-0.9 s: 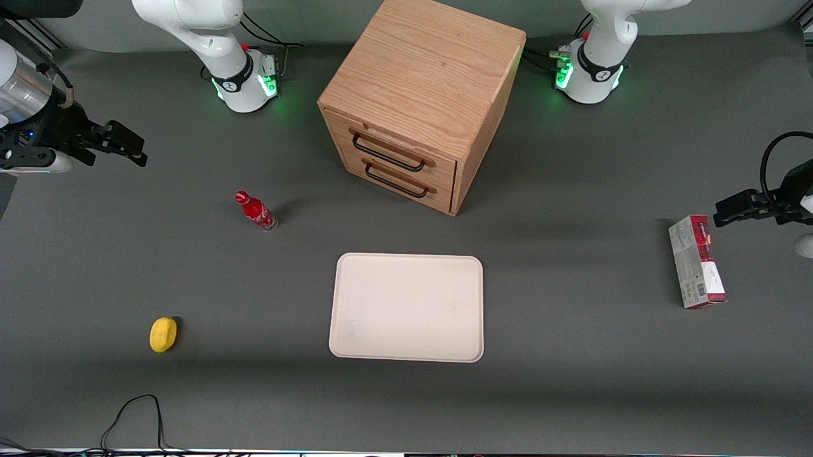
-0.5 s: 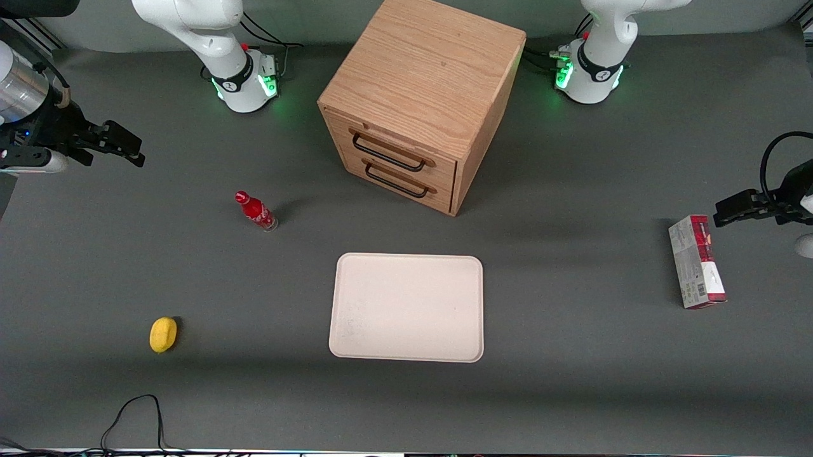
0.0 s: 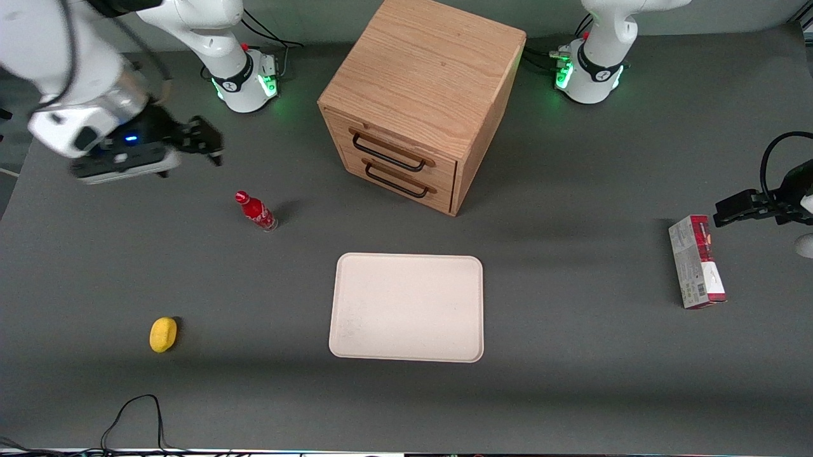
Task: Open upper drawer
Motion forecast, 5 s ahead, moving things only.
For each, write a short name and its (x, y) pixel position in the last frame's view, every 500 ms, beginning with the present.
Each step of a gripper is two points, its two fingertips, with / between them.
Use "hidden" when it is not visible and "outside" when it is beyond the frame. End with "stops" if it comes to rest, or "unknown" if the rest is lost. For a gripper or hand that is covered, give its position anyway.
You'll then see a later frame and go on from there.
wooden upper drawer with black handle: (412, 105) (412, 105) (412, 105) (412, 105) (412, 105) (412, 105) (407, 115) (391, 145) (372, 181) (362, 198) (362, 198)
gripper: (162, 174)/(212, 164) (286, 147)/(324, 114) (332, 154)/(351, 110) (349, 174)/(364, 133) (362, 187)/(377, 149) (372, 190)/(386, 153) (369, 204)/(383, 167) (354, 239)/(371, 202) (310, 283)/(329, 246) (295, 297)/(316, 259) (226, 330)/(260, 289)

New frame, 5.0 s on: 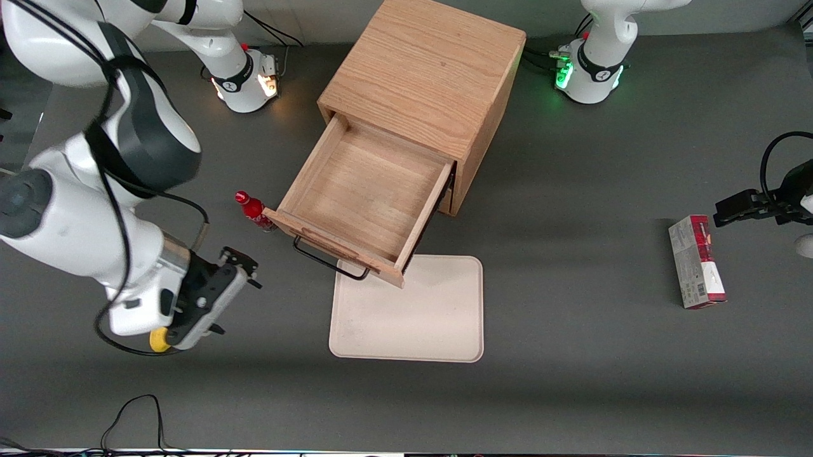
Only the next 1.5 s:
gripper: (225, 330)/(258, 289) (110, 255)/(156, 231) (90, 166)/(136, 159) (101, 158)/(148, 159)

